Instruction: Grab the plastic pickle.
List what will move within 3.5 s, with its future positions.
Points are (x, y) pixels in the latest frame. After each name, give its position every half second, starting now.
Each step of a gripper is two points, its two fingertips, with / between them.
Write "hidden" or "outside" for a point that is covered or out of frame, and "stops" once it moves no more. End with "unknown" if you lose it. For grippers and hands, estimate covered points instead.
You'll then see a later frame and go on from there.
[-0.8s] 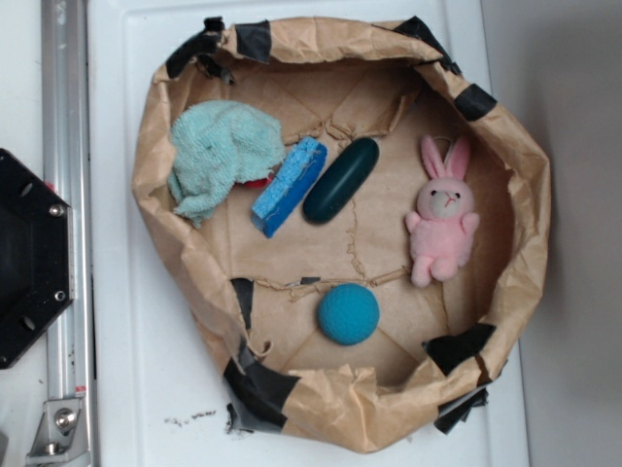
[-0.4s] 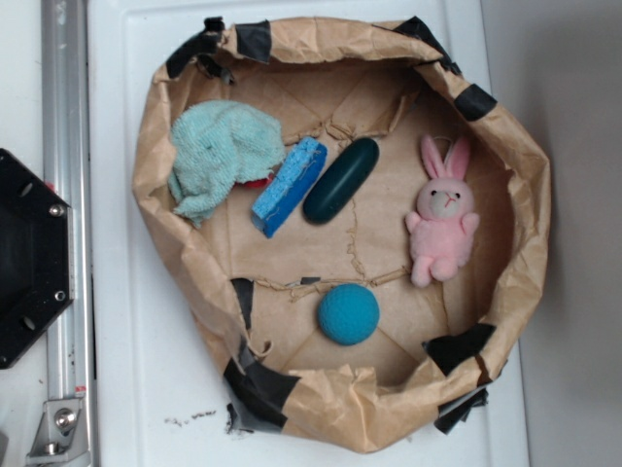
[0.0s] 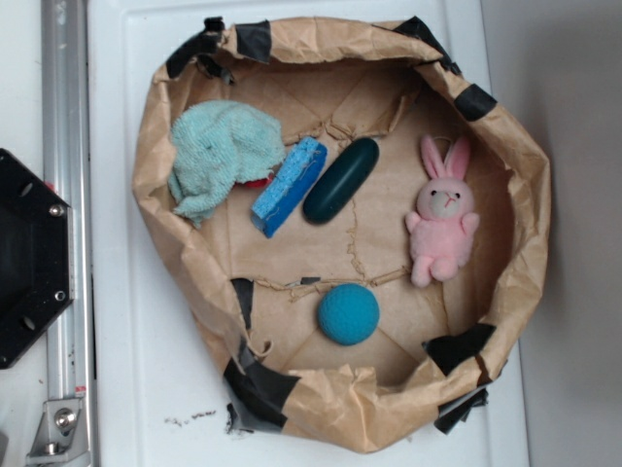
dark green plastic pickle: (341, 180) (341, 180) (341, 180) (341, 180) (341, 180) (345, 189) (339, 188) (341, 205)
blue sponge: (289, 187) (289, 187) (289, 187) (289, 187) (290, 190) (309, 178) (301, 178) (279, 196)
light teal cloth: (222, 155) (221, 157) (220, 158) (220, 160) (244, 156) (283, 121) (280, 132) (261, 139)
red fabric item: (236, 156) hidden hidden hidden hidden (263, 141) (260, 137) (257, 142)
black robot gripper: outside outside outside (243, 167)/(286, 222) (287, 160)/(329, 206) (338, 155)/(378, 202) (339, 162)/(372, 205) (348, 176)/(369, 231)

